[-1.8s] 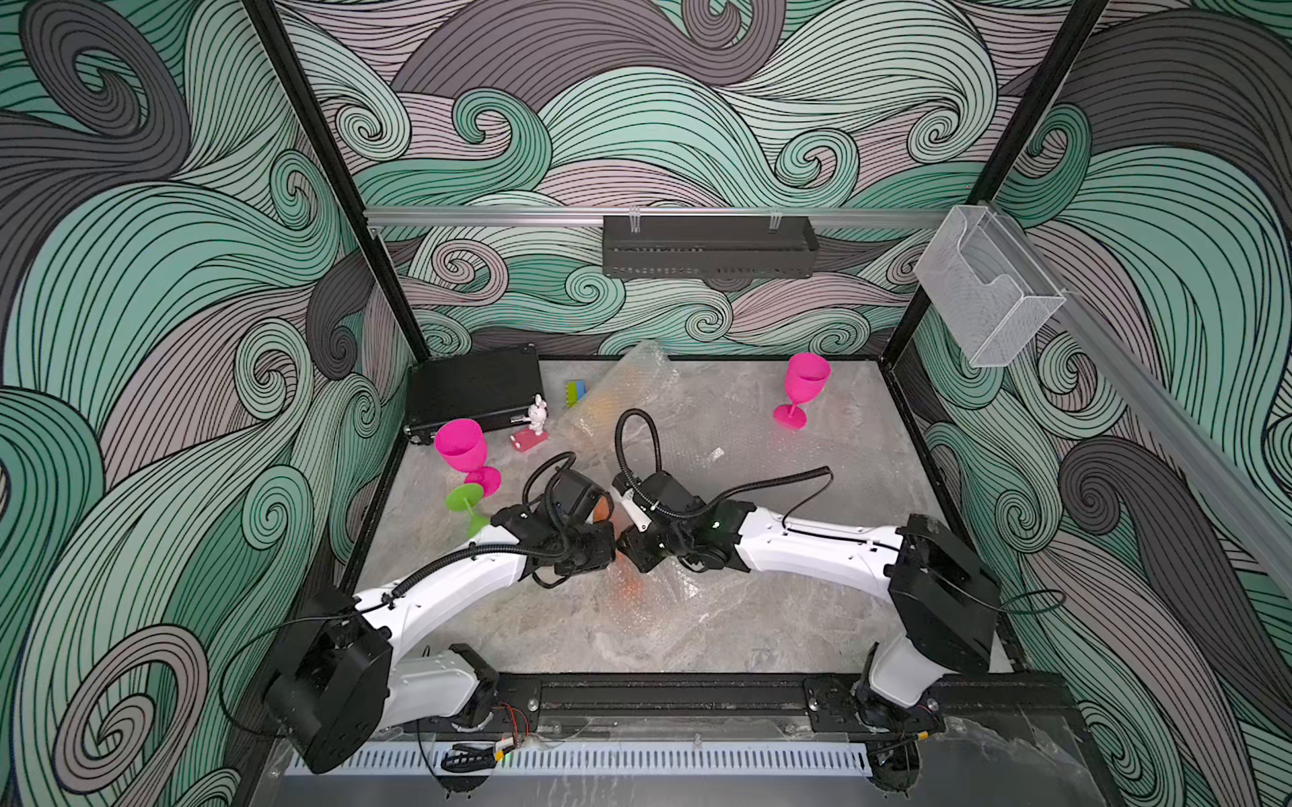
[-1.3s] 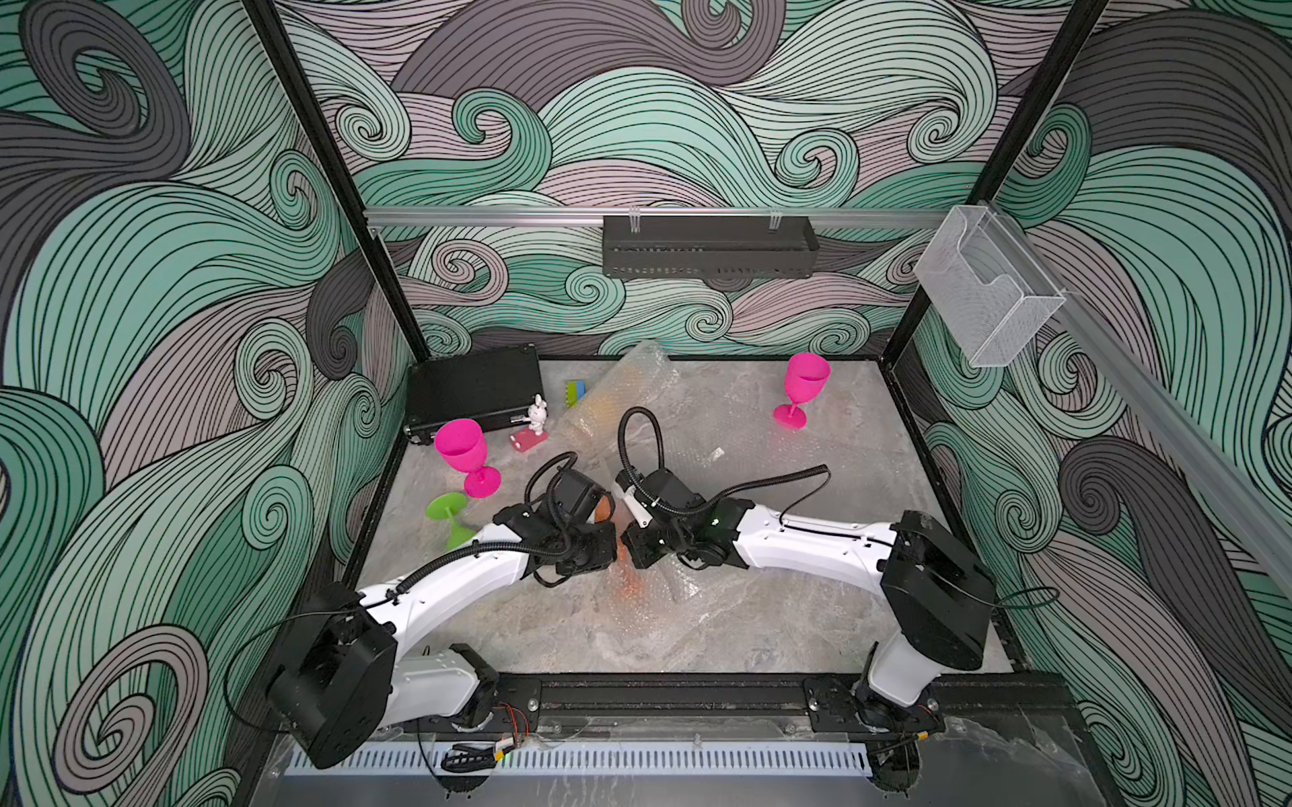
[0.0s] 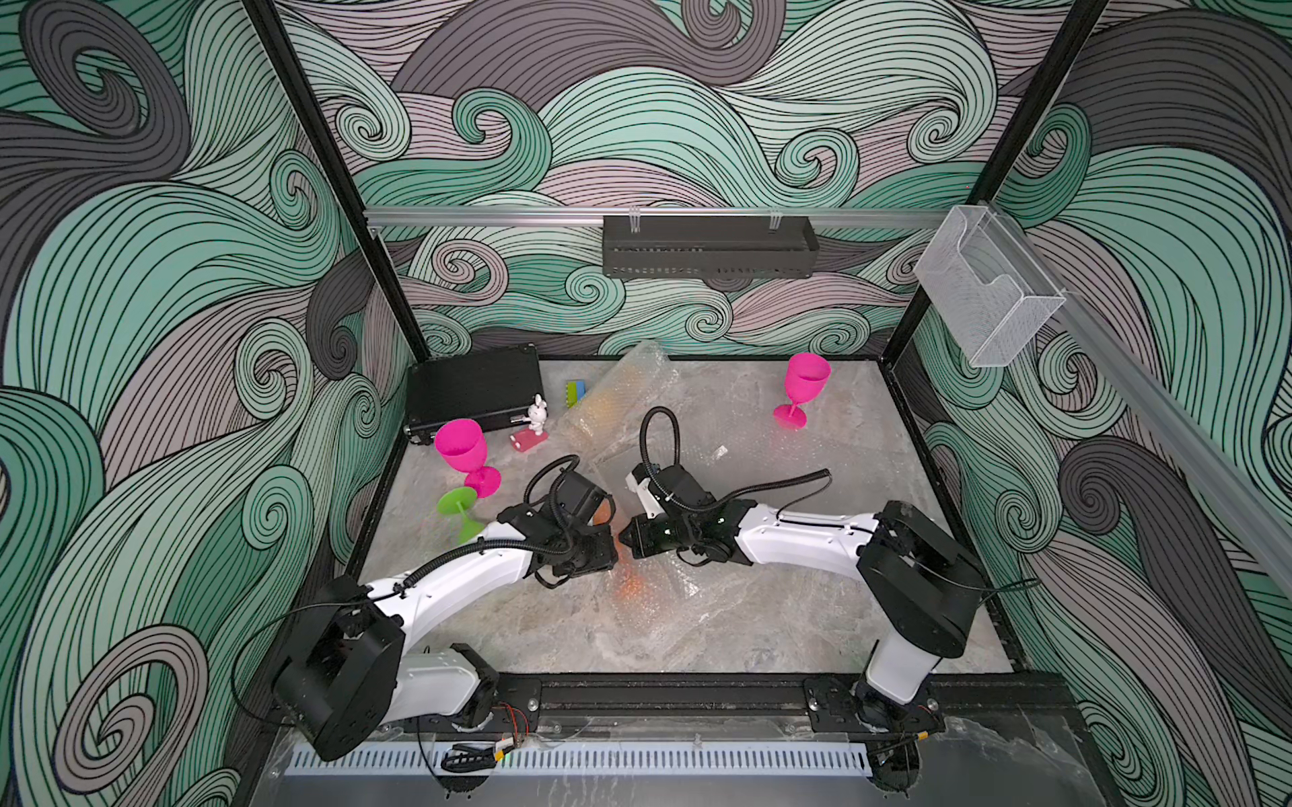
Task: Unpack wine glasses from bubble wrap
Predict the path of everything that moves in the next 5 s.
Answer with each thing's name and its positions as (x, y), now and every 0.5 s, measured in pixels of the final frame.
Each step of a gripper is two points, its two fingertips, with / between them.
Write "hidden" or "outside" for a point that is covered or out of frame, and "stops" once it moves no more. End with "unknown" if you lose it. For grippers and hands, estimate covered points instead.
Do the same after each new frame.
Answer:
orange wine glass: (614, 543) (614, 543) (610, 542) (608, 543) (622, 546) (645, 539) (654, 536) (649, 538) (651, 537) (659, 530) (664, 527)
clear bubble wrap sheet: (646, 567) (646, 565) (644, 562) (642, 555) (653, 547) (680, 531) (700, 525) stops
robot's left gripper: (599, 562)/(616, 558) (593, 566)/(610, 561) (590, 567)/(607, 562) (575, 578)/(593, 573) (580, 560)/(598, 554) (602, 539)/(619, 534) (612, 529)/(630, 523) (619, 522)/(638, 513) (644, 554)/(662, 545) (657, 557)/(672, 550) (667, 555)/(671, 553)
robot's right gripper: (622, 537)/(622, 537) (624, 535)/(624, 535) (631, 528)/(631, 528) (644, 521)/(645, 521) (683, 513)/(683, 513) (734, 505)/(735, 505) (776, 495)/(777, 495) (786, 489)/(798, 494) (780, 482)/(790, 486) (764, 492)/(773, 496) (760, 492)/(769, 496)

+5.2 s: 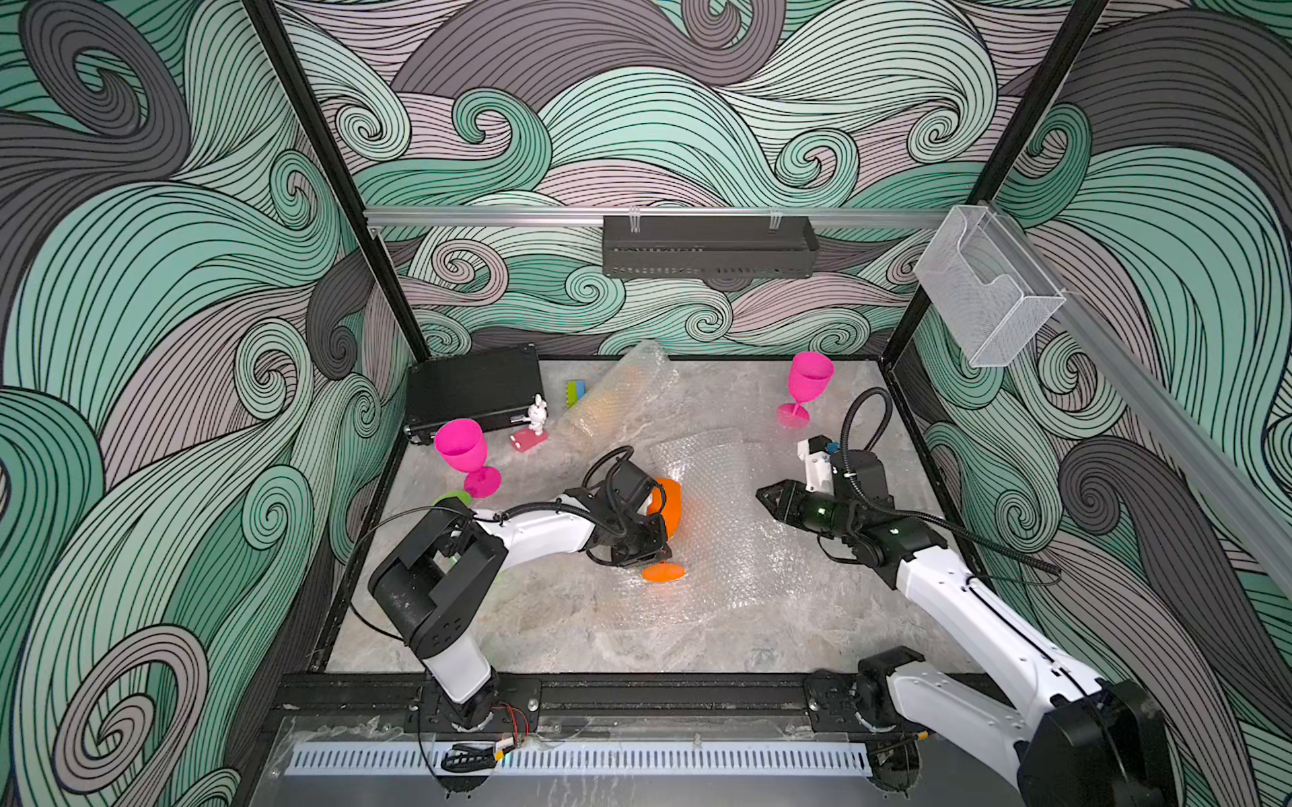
orange wine glass: (664, 527) (666, 511) (680, 498) (689, 497) (694, 493) (696, 486) (748, 451) (822, 426) (869, 404) (862, 384) (856, 385)
robot's left gripper: (665, 558)/(669, 556) (657, 547)/(662, 547) (661, 525)/(665, 528) (666, 515)/(669, 519) (670, 507)/(674, 511) (667, 492)/(685, 515) (650, 475)/(681, 499) (621, 476)/(654, 484) (611, 485)/(643, 487) (600, 482)/(632, 481) (600, 477)/(630, 475)
robot's right gripper: (757, 493)/(766, 497) (741, 468)/(751, 472) (730, 463)/(742, 469) (726, 470)/(737, 477) (727, 475)/(730, 477) (730, 472)/(731, 473) (778, 421)/(779, 421) (872, 415)/(873, 415) (910, 395)/(911, 395) (899, 362)/(900, 362) (886, 375)/(887, 375)

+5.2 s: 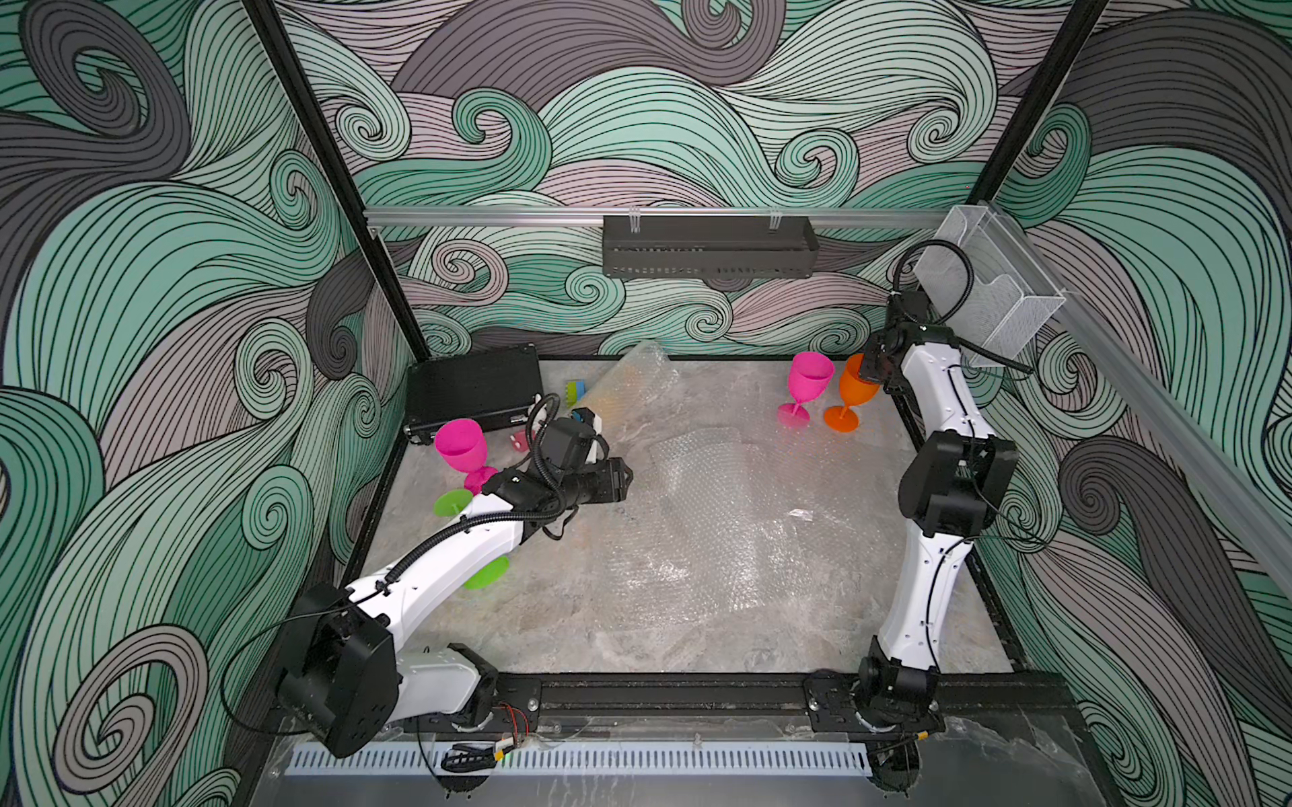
yellow wine glass: (614, 397) (614, 397) (614, 397) (614, 397) (614, 397) (614, 397) (614, 397) (613, 401) (595, 424) (595, 438) (592, 458)
clear bubble wrap sheet: (620, 397) (620, 397) (620, 397) (620, 397) (620, 397) (620, 397) (621, 396) (624, 396) (609, 412) (603, 430) (598, 450)
robot's left gripper: (600, 477)/(630, 474) (598, 477)/(628, 474) (595, 476)/(626, 473) (582, 453)/(611, 447) (576, 447)/(603, 438) (578, 440)/(604, 431) (592, 425)/(604, 420) (599, 433)/(600, 433) (603, 417)/(604, 417) (598, 415)/(600, 415) (597, 436)/(599, 435)
robot's right gripper: (885, 375)/(887, 376) (879, 376)/(889, 378) (886, 375)/(898, 378) (898, 358)/(911, 363) (828, 390)/(840, 394) (783, 416)/(793, 420) (771, 416)/(780, 419) (768, 416)/(777, 419) (729, 427)/(737, 426) (701, 453)/(709, 443) (647, 494)/(651, 477)

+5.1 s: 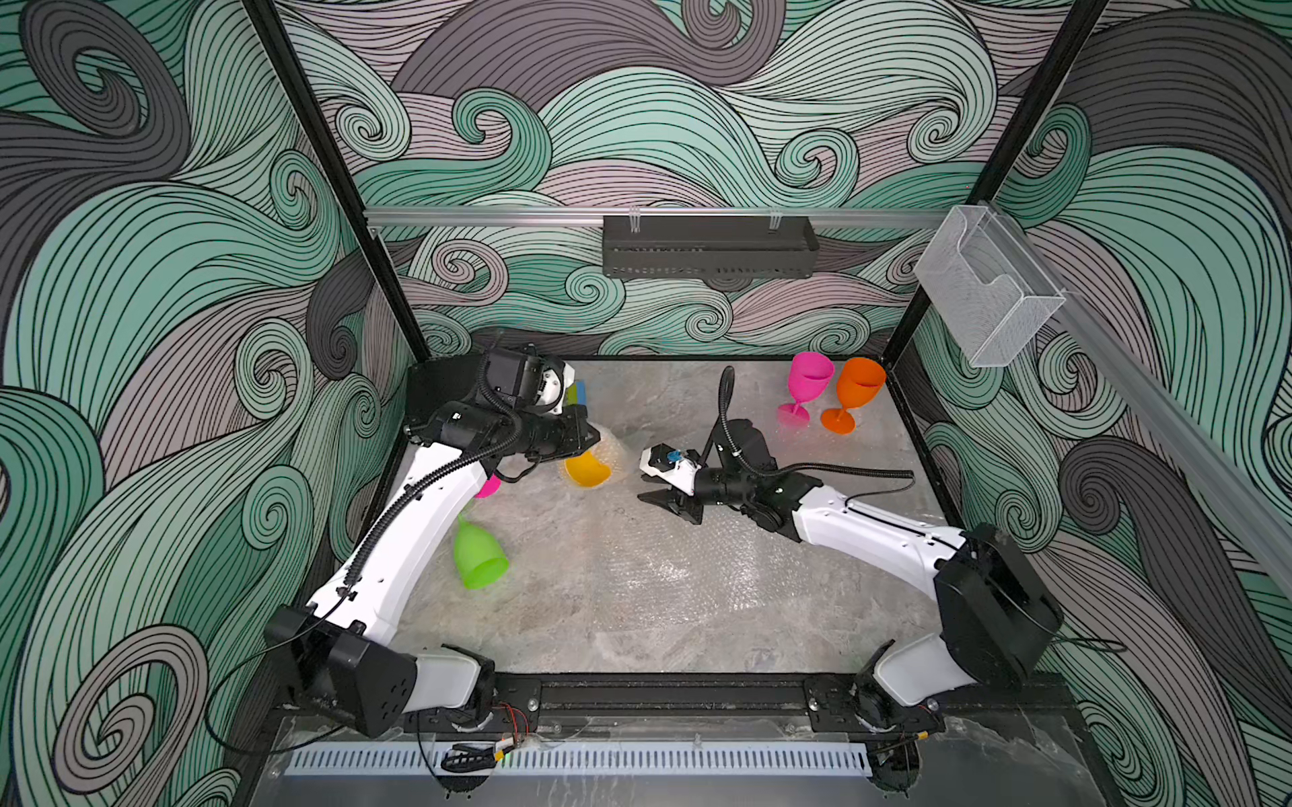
yellow wine glass: (591, 462) (589, 468) (596, 457) (603, 445) (634, 414) (634, 490) (626, 519) (622, 522) (622, 520) (622, 519) (624, 500)
clear bubble wrap sheet: (707, 531) (707, 531) (705, 543) (703, 556) (702, 557) (701, 565) (696, 598) (695, 603) (697, 601) (698, 599) (698, 579)
clear bubble wrap sheet: (598, 454) (595, 460) (601, 454) (607, 448) (636, 423) (639, 510) (631, 540) (626, 542) (628, 540) (630, 537) (632, 518)
robot's left gripper: (597, 438)/(599, 437) (596, 445)/(597, 445) (594, 448)/(599, 447) (561, 411)/(592, 405) (549, 414)/(580, 407) (567, 451)/(595, 442) (582, 499)/(609, 488) (586, 508)/(611, 496) (584, 512)/(609, 500) (585, 528)/(609, 516) (590, 528)/(612, 515)
robot's right gripper: (640, 497)/(644, 479) (618, 478)/(621, 457) (614, 460)/(614, 459) (623, 439)/(623, 439) (657, 388)/(658, 388) (654, 460)/(654, 460) (646, 478)/(653, 481) (652, 476)/(667, 475) (667, 516)/(686, 513) (681, 506)/(699, 504) (683, 482)/(700, 481)

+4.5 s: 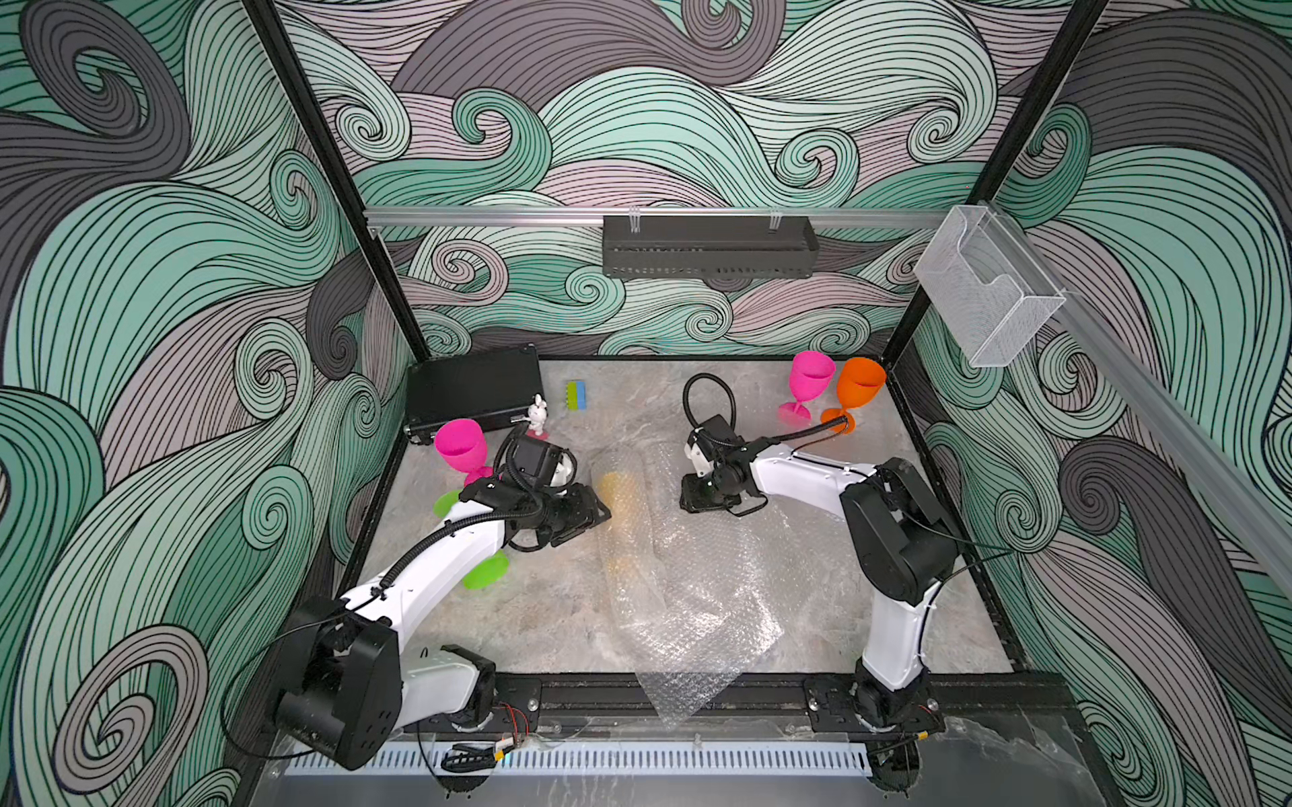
robot's left gripper: (586, 528)/(609, 515) (590, 528)/(612, 516) (596, 533)/(609, 526) (593, 538)/(605, 531) (591, 541)/(604, 534) (595, 535)/(609, 526) (604, 531)/(618, 521) (609, 525)/(624, 512) (617, 523)/(624, 517) (620, 521)/(621, 520) (620, 509)/(622, 509)
robot's right gripper: (682, 505)/(699, 503) (683, 481)/(700, 480) (667, 468)/(685, 466) (627, 500)/(650, 489) (619, 521)/(640, 508) (626, 519)/(631, 516) (629, 521)/(635, 518) (631, 521)/(636, 519) (630, 518)/(636, 515) (642, 514)/(643, 513) (635, 506)/(650, 500)

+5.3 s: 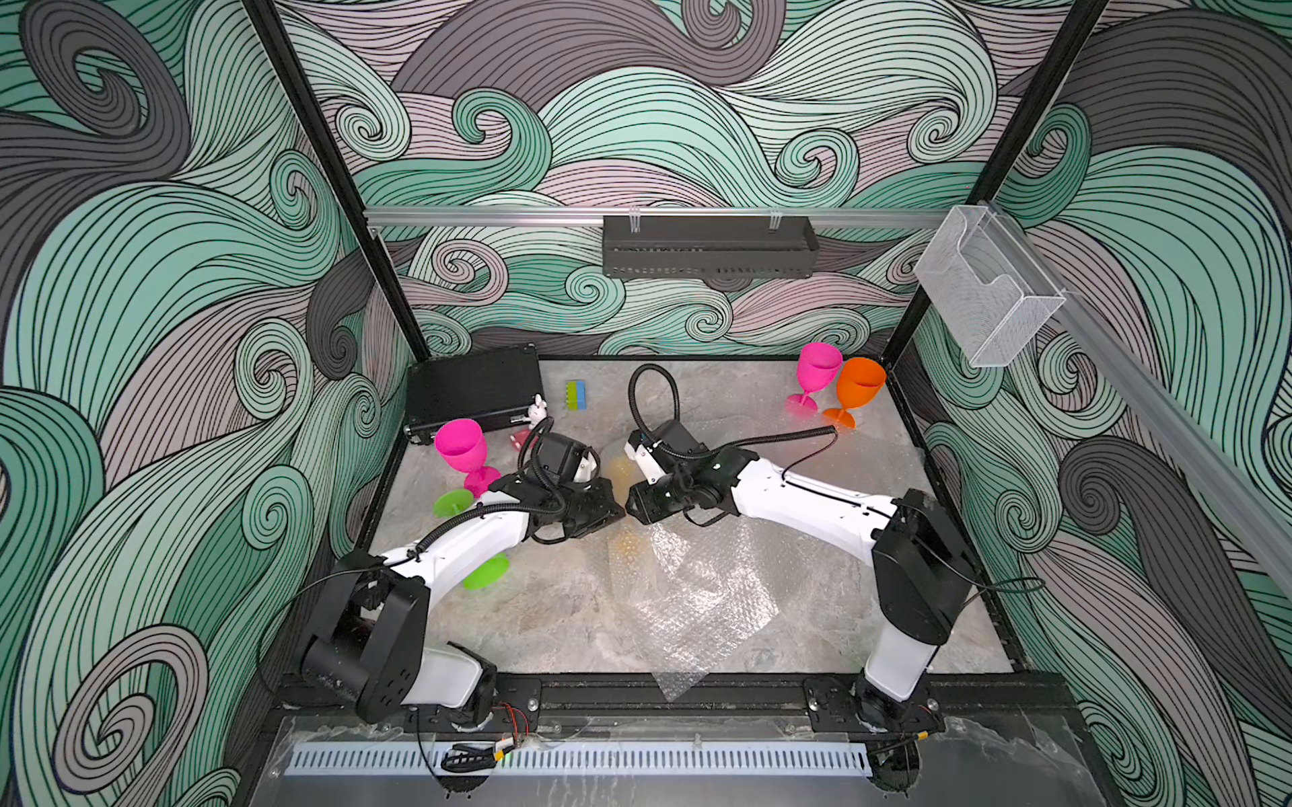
clear bubble wrap sheet: (630, 516) (630, 516) (635, 516) (636, 516) (636, 516) (636, 516) (642, 507) (650, 503) stops
robot's left gripper: (622, 515)/(624, 514) (622, 515)/(623, 514) (626, 517)/(628, 516) (626, 517)/(627, 517) (622, 522)/(624, 522) (614, 537)/(615, 536) (610, 517)/(612, 516) (620, 504)/(622, 504) (601, 495)/(623, 492) (638, 492)/(659, 486) (612, 505)/(634, 501)
robot's right gripper: (628, 508)/(645, 501) (632, 511)/(648, 503) (631, 501)/(647, 494) (635, 494)/(636, 494) (636, 495)/(636, 495) (643, 477)/(643, 477) (662, 463)/(662, 463) (682, 473)/(682, 473) stops

